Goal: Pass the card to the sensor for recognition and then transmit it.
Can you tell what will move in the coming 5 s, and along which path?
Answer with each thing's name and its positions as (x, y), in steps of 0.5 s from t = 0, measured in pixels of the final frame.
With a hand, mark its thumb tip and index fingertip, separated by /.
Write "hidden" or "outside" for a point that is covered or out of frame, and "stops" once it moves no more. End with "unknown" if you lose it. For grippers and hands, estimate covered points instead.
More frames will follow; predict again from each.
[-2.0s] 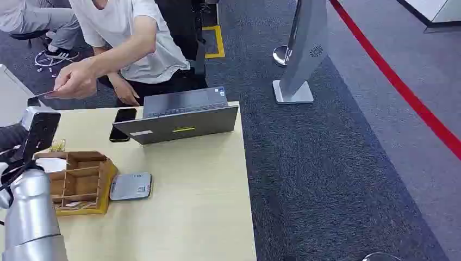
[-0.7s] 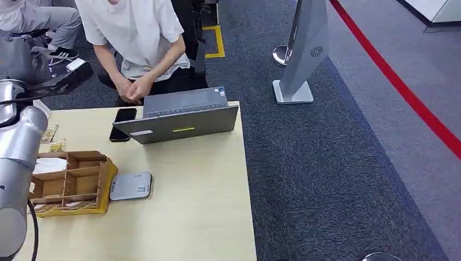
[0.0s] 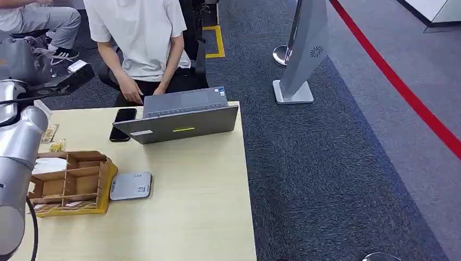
purple and white card: hidden hidden (108, 123) (110, 131) (114, 150) (117, 169) (126, 182) (130, 172) (116, 146) (91, 110) (78, 66)
robot hand: (49, 61)/(41, 50) (79, 92)/(72, 83) (108, 123)/(102, 115) (112, 133)/(108, 126) (116, 152)/(113, 144) (120, 171)/(118, 162) (127, 184)/(126, 175) (132, 175)/(130, 166) (121, 148)/(117, 140) (95, 113)/(89, 104) (78, 71)/(71, 61)
human hand on the right: (155, 93)/(154, 99) (155, 93)/(154, 100) (154, 94)/(154, 100) (154, 94)/(154, 100) (154, 94)/(154, 100) (154, 94)/(154, 100) (154, 94)/(154, 100) (153, 94)/(153, 100) (134, 86)/(136, 94) (100, 69)/(102, 83) (73, 59)/(80, 76)

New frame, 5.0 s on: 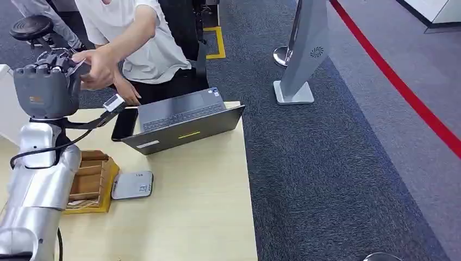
purple and white card: (78, 66) (98, 76) hidden (134, 99) (137, 91) (145, 87) (149, 91) (150, 86) (148, 87) stops
robot hand: (78, 71)/(71, 61) (97, 74)/(86, 46) (115, 98)/(89, 49) (107, 139)/(81, 98) (104, 156)/(78, 120) (102, 192)/(93, 149) (89, 225)/(89, 181) (89, 232)/(90, 188) (88, 239)/(86, 195) (84, 237)/(81, 193) (79, 232)/(72, 188)
human hand on the left: (140, 97)/(139, 105) (140, 96)/(138, 105) (136, 94)/(133, 103) (137, 95)/(134, 104) (139, 93)/(139, 103) (144, 87)/(142, 94) (144, 87)/(143, 93) (146, 82)/(145, 89) (144, 82)/(148, 93) (146, 85)/(149, 96) (145, 86)/(149, 97)
human hand on the right: (73, 59)/(80, 76) (97, 70)/(99, 80) (129, 99)/(132, 108) (135, 95)/(138, 104) (140, 86)/(143, 93) (149, 86)/(152, 92) (148, 87)/(156, 96) (145, 81)/(153, 95) (143, 81)/(151, 97) (145, 84)/(154, 97) (145, 84)/(154, 97)

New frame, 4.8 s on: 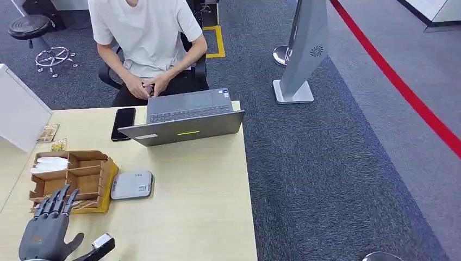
gold patterned card: (76, 206) (76, 206) (76, 206) (76, 206) (76, 206) (76, 208) (76, 207) (76, 206) (67, 199) (58, 119) (67, 70)
robot hand: (81, 234)/(77, 190) (76, 228)/(66, 185) (78, 226)/(67, 183) (80, 224)/(69, 182) (79, 218)/(72, 193) (77, 212)/(73, 202) (75, 211)/(72, 203) (73, 211)/(69, 203) (60, 207)/(56, 198) (50, 128)/(46, 120) (62, 76)/(55, 67)
human hand on the right: (145, 84)/(154, 97) (145, 84)/(154, 97) (145, 84)/(154, 97) (145, 84)/(155, 97) (145, 84)/(155, 97) (145, 84)/(155, 97) (137, 84)/(142, 96) (123, 83)/(121, 95) (109, 96)/(107, 112) (82, 77)/(75, 105) (76, 61)/(68, 86)

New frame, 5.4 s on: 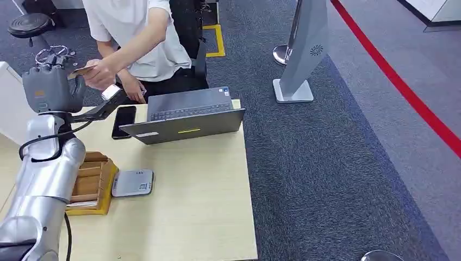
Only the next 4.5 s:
purple and white card: (142, 92) (141, 92) (137, 92) (134, 92) (134, 93) (133, 93) hidden hidden (148, 83) (155, 83)
gold patterned card: (81, 71) hidden hidden (56, 175) (60, 196) (67, 206) (76, 207) stops
robot hand: (79, 76)/(71, 63) (89, 89)/(56, 39) outside outside outside outside outside outside outside outside
human hand on the left: (145, 89)/(144, 102) (144, 89)/(143, 102) (141, 90)/(139, 103) (139, 90)/(136, 103) (140, 90)/(136, 103) (138, 89)/(135, 102) (139, 90)/(136, 102) (143, 86)/(141, 98) (149, 79)/(148, 91) (148, 79)/(145, 86)
human hand on the right: (86, 65)/(84, 76) (86, 99)/(81, 110) (51, 150)/(38, 167) (30, 185)/(20, 205) (31, 195)/(42, 216) (40, 208)/(56, 222) (44, 186)/(52, 201) (82, 135)/(86, 148) (153, 80)/(153, 86) (164, 84)/(165, 89)

